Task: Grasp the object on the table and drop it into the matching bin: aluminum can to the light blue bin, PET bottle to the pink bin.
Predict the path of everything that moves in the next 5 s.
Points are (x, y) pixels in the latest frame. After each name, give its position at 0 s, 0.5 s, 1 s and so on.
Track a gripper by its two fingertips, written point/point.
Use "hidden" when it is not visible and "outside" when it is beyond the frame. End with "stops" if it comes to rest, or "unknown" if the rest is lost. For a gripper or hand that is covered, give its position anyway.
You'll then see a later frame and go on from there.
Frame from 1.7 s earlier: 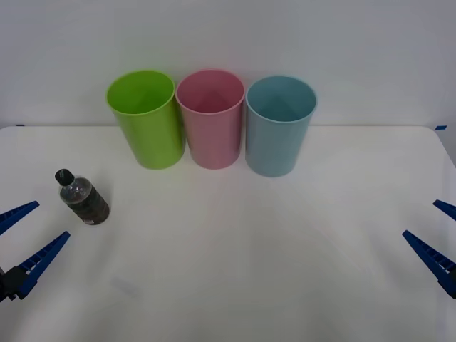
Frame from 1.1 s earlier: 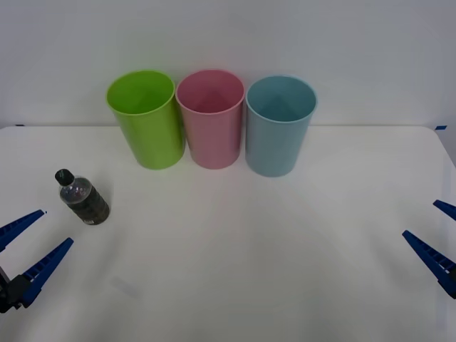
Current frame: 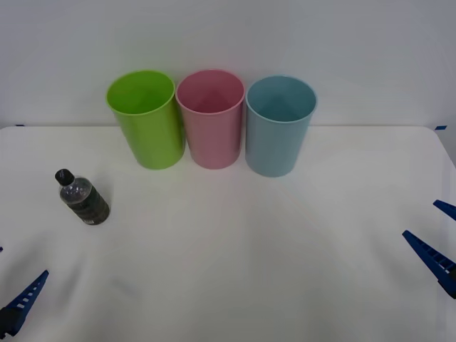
PET bottle with black cap: (83, 199) (83, 199) (83, 199) (83, 199) (83, 199) (83, 199) (82, 198) (66, 202) (46, 192) (47, 148) (81, 96)
left gripper: (2, 249)/(48, 271) (23, 238)/(66, 253) (38, 222)/(80, 233) (52, 206)/(94, 214) (66, 191)/(106, 198) (74, 183)/(109, 190) (74, 184)/(102, 190) (59, 190)/(83, 195) (38, 178)/(65, 183) (38, 130)/(67, 136) (73, 80)/(102, 84)

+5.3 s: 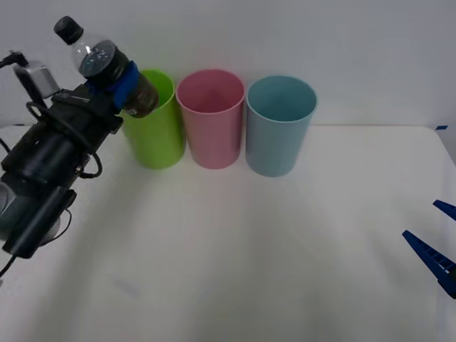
PET bottle with black cap: (110, 71) (162, 45) (185, 34) (198, 35) (206, 69) (213, 102) (217, 122) stops
left gripper: (104, 57)/(133, 61) (154, 33)/(181, 37) (178, 24)/(204, 28) (189, 21)/(215, 25) (183, 25)/(216, 28) (177, 28)/(216, 32) (159, 39)/(202, 44) (116, 68)/(156, 76) (66, 117)/(105, 133) (24, 166)/(62, 191) (3, 199)/(34, 226)

